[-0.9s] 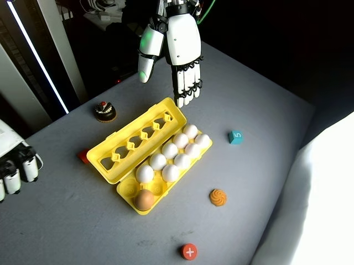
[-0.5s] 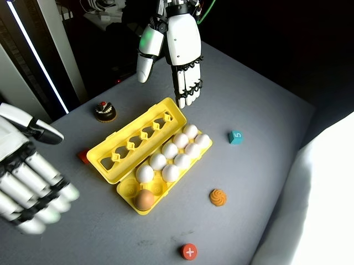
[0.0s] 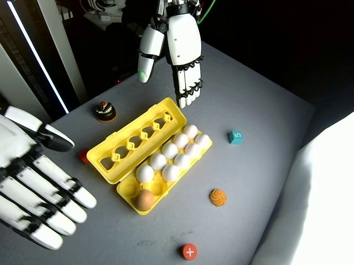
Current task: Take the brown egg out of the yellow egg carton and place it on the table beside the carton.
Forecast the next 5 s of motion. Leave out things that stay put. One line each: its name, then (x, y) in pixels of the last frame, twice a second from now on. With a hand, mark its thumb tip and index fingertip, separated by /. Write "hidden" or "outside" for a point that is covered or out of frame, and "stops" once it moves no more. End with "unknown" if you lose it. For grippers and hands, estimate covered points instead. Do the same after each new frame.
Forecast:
left robot hand: (72, 146)/(93, 204) (104, 161)/(126, 218) (124, 181)/(155, 221) (135, 192)/(168, 218) (138, 197)/(169, 213) (134, 203)/(164, 214) (124, 211)/(154, 226) (113, 220)/(143, 237) (113, 224)/(142, 239) (112, 227)/(140, 239) (112, 227)/(139, 236)

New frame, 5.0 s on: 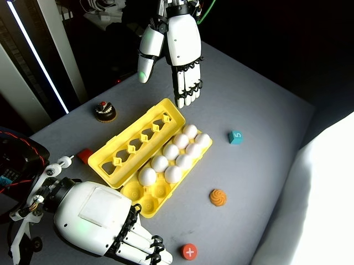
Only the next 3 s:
left robot hand: (112, 227)/(139, 236) (106, 228)/(134, 241) (102, 228)/(133, 243) (88, 221)/(121, 244) (54, 205)/(69, 233) (31, 182)/(23, 199) (27, 167)/(14, 179)
right robot hand: (143, 81)/(180, 107) (144, 81)/(181, 107) (143, 82)/(181, 107) (144, 82)/(182, 107) (144, 82)/(182, 107) (144, 81)/(182, 107) (146, 79)/(177, 96)

